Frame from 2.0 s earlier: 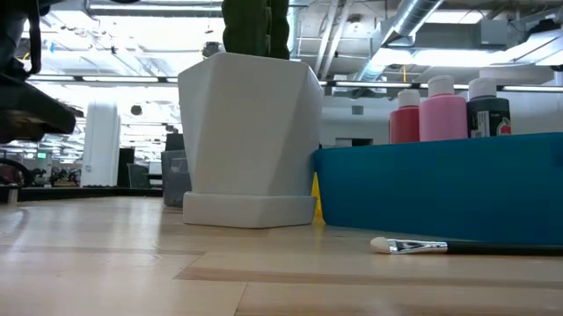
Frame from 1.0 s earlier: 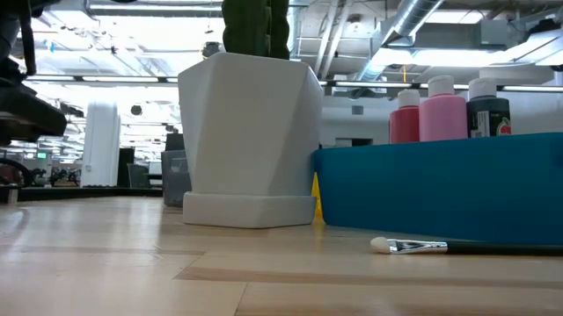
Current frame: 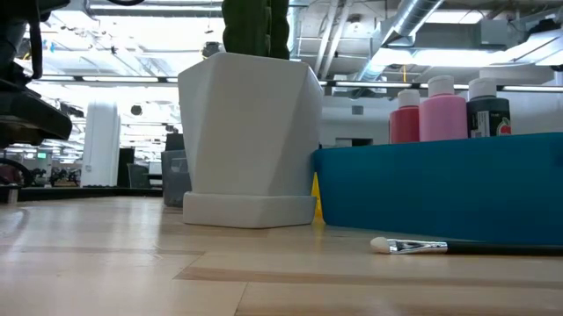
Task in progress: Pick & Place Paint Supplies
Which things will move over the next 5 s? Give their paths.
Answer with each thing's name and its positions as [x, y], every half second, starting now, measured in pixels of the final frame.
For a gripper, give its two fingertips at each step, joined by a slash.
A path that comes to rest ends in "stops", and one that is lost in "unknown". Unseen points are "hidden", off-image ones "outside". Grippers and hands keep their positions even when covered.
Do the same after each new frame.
red stick-shaped tool: hidden hidden hidden hidden hidden [105, 110] [130, 108] [172, 106] hidden hidden hidden
robot's left gripper: outside outside outside [2, 163]/[6, 163] [85, 148]/[88, 147] [125, 117]/[127, 116] [148, 103]/[150, 102] [186, 96]/[187, 95] [226, 93]/[227, 92] [276, 93]/[277, 91] [300, 84]/[300, 82]

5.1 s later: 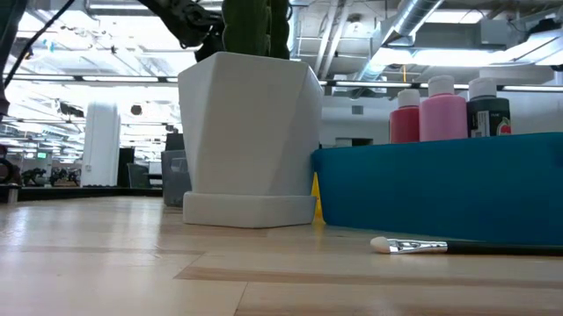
robot's left gripper: [302, 86]/[302, 85] [312, 79]/[312, 78] [324, 91]/[323, 90] [324, 118]/[323, 117] [324, 119]/[323, 118] [322, 120]/[321, 118] [323, 122]/[321, 117] [319, 116]/[317, 112] [288, 63]/[288, 60] [238, 30]/[239, 27] [227, 37]/[228, 34]
robot's right gripper: outside outside outside outside outside outside outside outside outside outside/[366, 9] [438, 5]/[446, 20]

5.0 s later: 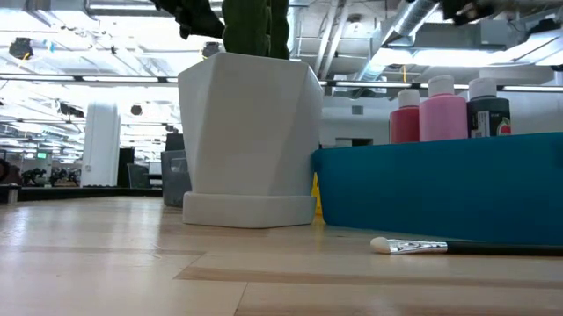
robot's left gripper: [227, 37]/[228, 34] [224, 41]/[226, 39] [223, 42]/[224, 40] [231, 31]/[233, 27] outside outside outside outside outside outside outside
robot's right gripper: [438, 5]/[446, 20] [536, 2]/[557, 10] outside outside outside outside outside outside outside outside outside

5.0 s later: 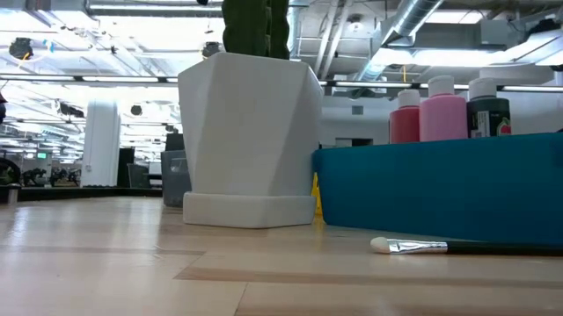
red stick-shaped tool: hidden hidden hidden hidden [361, 72] [344, 108] [330, 118] [322, 116] [318, 119] [315, 123] [315, 132]
robot's left gripper: outside outside outside [231, 1]/outside outside [218, 1]/outside [218, 4]/[222, 1] stops
robot's right gripper: outside outside outside [413, 28]/[413, 28] [363, 82]/[363, 82] [344, 119]/[344, 119] [326, 127]/[326, 127] [322, 124]/[322, 124] [317, 124]/[317, 124] [320, 130]/[320, 130] [320, 150]/[320, 150]

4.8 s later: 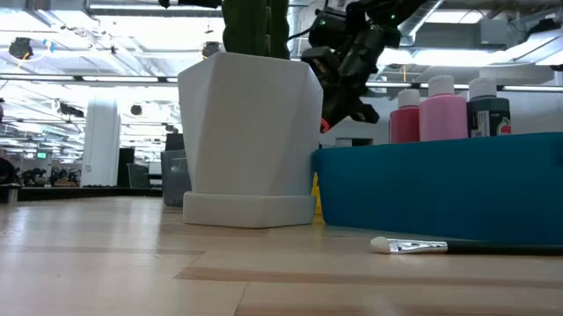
red stick-shaped tool: [314, 124] [317, 145] [318, 147] hidden hidden hidden hidden hidden hidden hidden hidden
robot's right gripper: [320, 132]/[320, 132] [320, 154]/[320, 154] [321, 157]/[321, 157] [333, 168]/[333, 168] [332, 170]/[332, 170] [333, 174]/[333, 174] [334, 176]/[334, 176] [334, 175]/[334, 175] [330, 172]/[330, 174] [317, 167]/[318, 169] [318, 165]/[320, 167]

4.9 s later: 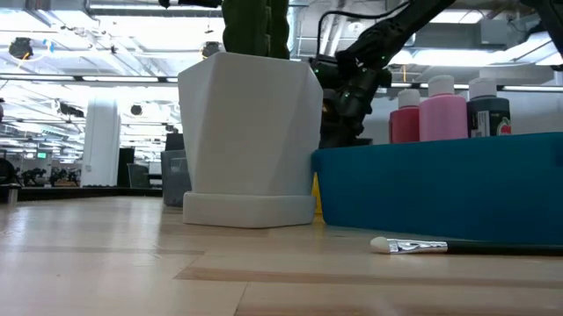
robot's left gripper: [217, 6]/[221, 4] [216, 7]/[220, 4] [216, 8]/[219, 5] [211, 31]/[215, 29] [199, 47]/[204, 46] stops
robot's right gripper: [318, 168]/[320, 170] [322, 156]/[324, 158] [357, 170]/[360, 172] [360, 172]/[363, 173] [370, 141]/[377, 143] [378, 155]/[397, 159] [385, 185]/[407, 191] [391, 197]/[409, 203] stops

